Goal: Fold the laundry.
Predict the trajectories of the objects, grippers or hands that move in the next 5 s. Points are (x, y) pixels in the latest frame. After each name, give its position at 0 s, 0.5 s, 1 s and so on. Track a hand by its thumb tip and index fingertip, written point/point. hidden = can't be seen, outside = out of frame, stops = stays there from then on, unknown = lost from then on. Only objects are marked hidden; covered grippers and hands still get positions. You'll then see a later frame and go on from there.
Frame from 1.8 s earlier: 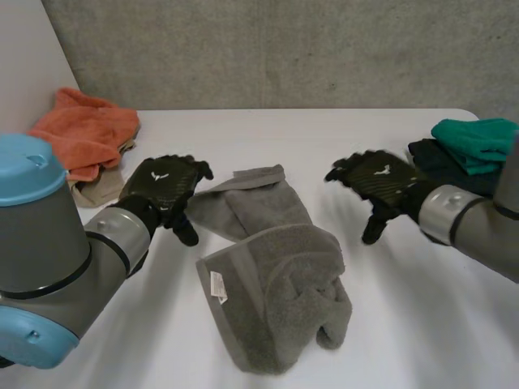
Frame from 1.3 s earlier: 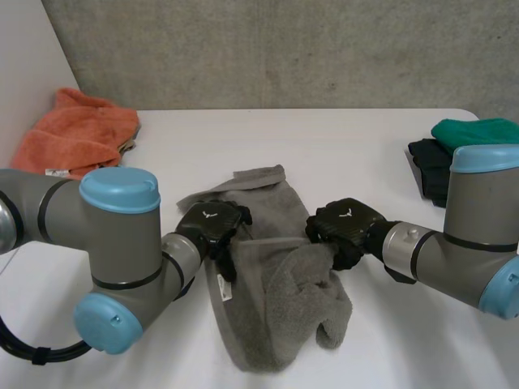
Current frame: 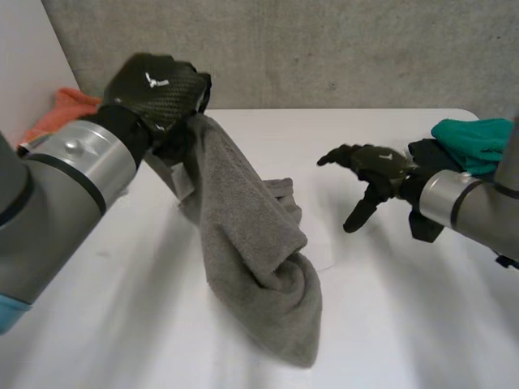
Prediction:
gray towel: (247, 241) (239, 202) (278, 195) (314, 235) (307, 230) (296, 218) (292, 180) (292, 94) (286, 119) (279, 172) (276, 213)
left robot hand: (183, 146)/(200, 112) (152, 100)/(166, 67) (134, 125)/(144, 94) (157, 196)/(171, 167) (165, 190)/(179, 160) (155, 165)/(168, 135) (132, 142)/(142, 113) outside outside outside (120, 231)/(132, 209)
right robot hand: (348, 229)/(319, 163) (345, 169)/(328, 133) (381, 167)/(367, 144) (395, 204)/(374, 168) (399, 186)/(375, 131) (404, 216)/(389, 184) (423, 152)/(418, 134) outside outside outside (405, 269)/(391, 225)

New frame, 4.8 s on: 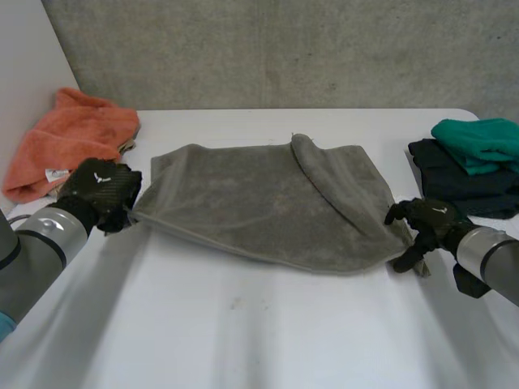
gray towel: (274, 204) (278, 225) (282, 246) (278, 163) (261, 132) (260, 205) (266, 233) (269, 224) (272, 214) stops
left robot hand: (122, 224)/(132, 203) (117, 242)/(132, 217) (111, 260)/(132, 232) (105, 134)/(119, 103) (110, 118)/(119, 88) (93, 236)/(110, 206) (94, 264)/(116, 225) (123, 235)/(143, 181) (152, 205)/(169, 137) (148, 187)/(162, 110) (123, 175)/(132, 93)
right robot hand: (397, 268)/(388, 221) (416, 271)/(397, 231) (435, 273)/(407, 241) (444, 134)/(426, 103) (414, 118)/(399, 86) (419, 251)/(395, 221) (433, 295)/(407, 262) (428, 279)/(406, 240) (422, 262)/(404, 217) (379, 227)/(361, 187) (311, 181)/(290, 151)

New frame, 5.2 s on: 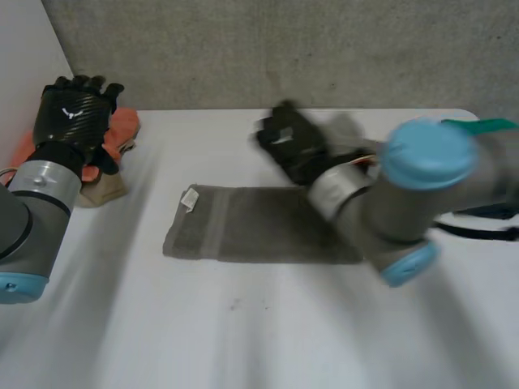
gray towel: (276, 216) (264, 218) (253, 220) (271, 228) (285, 239) (280, 243) (283, 236) (309, 199) (336, 162) (397, 89) (490, 132)
left robot hand: (113, 170)/(120, 87) (161, 193)/(171, 121) (208, 216)/(221, 155) (178, 203)/(193, 134) (204, 202)/(220, 123) (240, 231)/(257, 154) (237, 266)/(251, 195) (240, 241)/(267, 164) (243, 216)/(282, 132) (244, 194)/(291, 104) (247, 196)/(294, 106)
right robot hand: (284, 162)/(261, 136) (299, 208)/(279, 180) (314, 254)/(298, 223) (316, 253)/(299, 221) (294, 237)/(280, 188) (310, 237)/(298, 167) (309, 260)/(293, 203) (331, 211)/(315, 162) (352, 163)/(336, 121) (412, 77)/(400, 39) (515, 148)/(511, 104)

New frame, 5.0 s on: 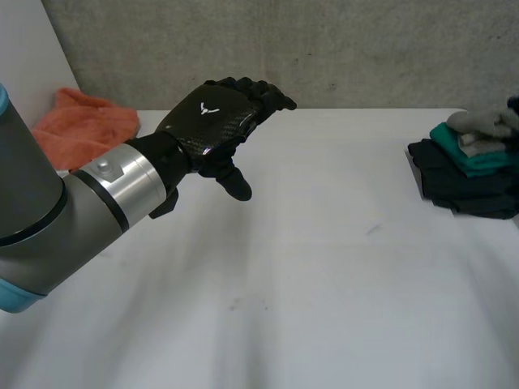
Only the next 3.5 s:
orange towel: (71, 144) (71, 144) (71, 144) (72, 144) (87, 141) (166, 152) (261, 232) (261, 232)
left robot hand: (247, 196)/(294, 106) (247, 198)/(295, 107) (160, 150)/(187, 70) (88, 123)/(95, 59) (93, 161)/(98, 126) (174, 152)/(197, 108) (220, 234)/(258, 164) (224, 274)/(247, 218)
right robot hand: (515, 148)/(511, 104) outside outside (432, 146)/(422, 56) (386, 245)/(363, 172) (395, 242)/(376, 169) (389, 248)/(370, 176) (369, 278)/(345, 207)

